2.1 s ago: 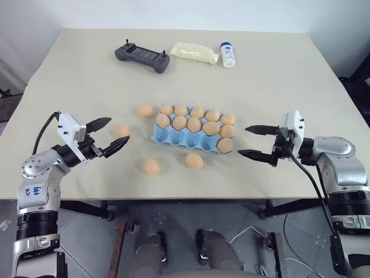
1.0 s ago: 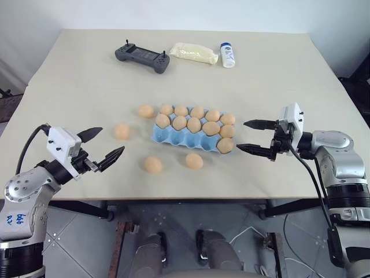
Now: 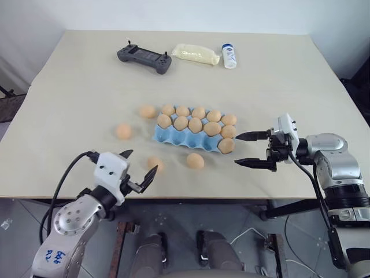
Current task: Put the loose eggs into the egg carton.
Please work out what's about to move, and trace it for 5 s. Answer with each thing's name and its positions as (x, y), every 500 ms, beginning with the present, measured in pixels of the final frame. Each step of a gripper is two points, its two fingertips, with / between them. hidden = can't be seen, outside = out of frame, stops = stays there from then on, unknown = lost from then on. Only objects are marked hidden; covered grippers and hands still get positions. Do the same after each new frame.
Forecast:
brown egg: (155, 165) (158, 165) (161, 151) (165, 128) (183, 125) (196, 133) (209, 141) (212, 143) stops
left gripper: (134, 150)/(158, 165) (148, 154)/(171, 167) (153, 143)/(175, 155) (156, 122)/(179, 131) (174, 116)/(197, 124) (189, 116)/(211, 127) (204, 116)/(225, 130) (191, 122)/(210, 141) (164, 145)/(182, 166) (163, 148)/(182, 170) (191, 144)/(210, 164)
right gripper: (235, 137)/(234, 162) (235, 139)/(234, 163) (236, 139)/(235, 163) (237, 137)/(236, 161) (241, 136)/(237, 160) (244, 137)/(238, 161) (246, 138)/(240, 161) (244, 135)/(238, 158) (240, 131)/(236, 155) stops

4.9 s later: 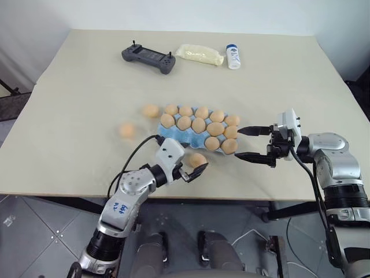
brown egg: (198, 161) (198, 162) (200, 163) (201, 163) (203, 167) (205, 165) (206, 146) (202, 126) (199, 140) stops
left gripper: (190, 144)/(208, 163) (196, 148)/(217, 165) (197, 150)/(218, 168) (198, 151)/(219, 171) (201, 154)/(221, 173) (203, 157)/(216, 169) (201, 140)/(218, 151) (197, 119)/(215, 129) (198, 123)/(219, 137) (165, 133)/(187, 148) (111, 147)/(136, 158)

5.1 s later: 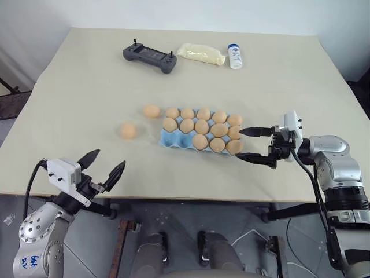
brown egg: (128, 131) (128, 131) (126, 130) (127, 125) (136, 118) (174, 117) (183, 130) (183, 139) stops
left gripper: (100, 149)/(125, 160) (86, 129)/(114, 136) (116, 113)/(139, 120) (119, 117)/(138, 121) (128, 114)/(145, 118) (169, 111)/(183, 121) (179, 117)/(193, 130) (158, 117)/(176, 131) (105, 118)/(130, 124) (113, 110)/(137, 116) (138, 95)/(160, 101)

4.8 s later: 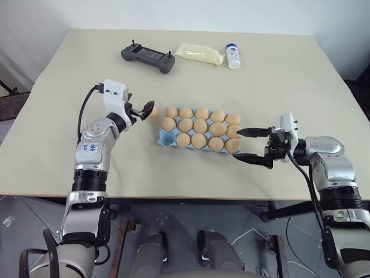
brown egg: (150, 112) (150, 112) (151, 112) (150, 112) (143, 110) (143, 95) (155, 117) (175, 127) (177, 126) stops
left gripper: (132, 94)/(154, 101) (148, 97)/(169, 103) (148, 99)/(169, 104) (150, 102)/(165, 106) (145, 100)/(156, 103) (143, 82)/(151, 85) (160, 103)/(166, 107) (173, 114)/(178, 117) (168, 107)/(182, 116) (157, 105)/(174, 115) (157, 97)/(175, 108)
right gripper: (236, 132)/(232, 155) (238, 129)/(234, 153) (238, 132)/(234, 156) (240, 129)/(235, 153) (240, 124)/(234, 148) (240, 123)/(234, 146) (242, 121)/(235, 144) (242, 126)/(234, 148) (243, 130)/(235, 152) (243, 126)/(235, 149) (243, 127)/(235, 149)

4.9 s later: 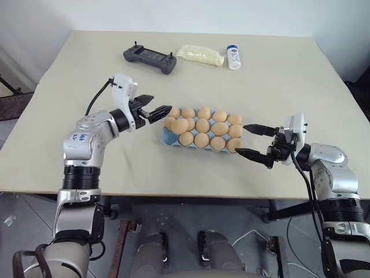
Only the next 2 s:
brown egg: (180, 126) (179, 126) (170, 135) (168, 137) (168, 137)
left gripper: (154, 97)/(172, 107) (169, 99)/(186, 112) (169, 105)/(184, 120) (148, 99)/(165, 115) (129, 111)/(145, 129)

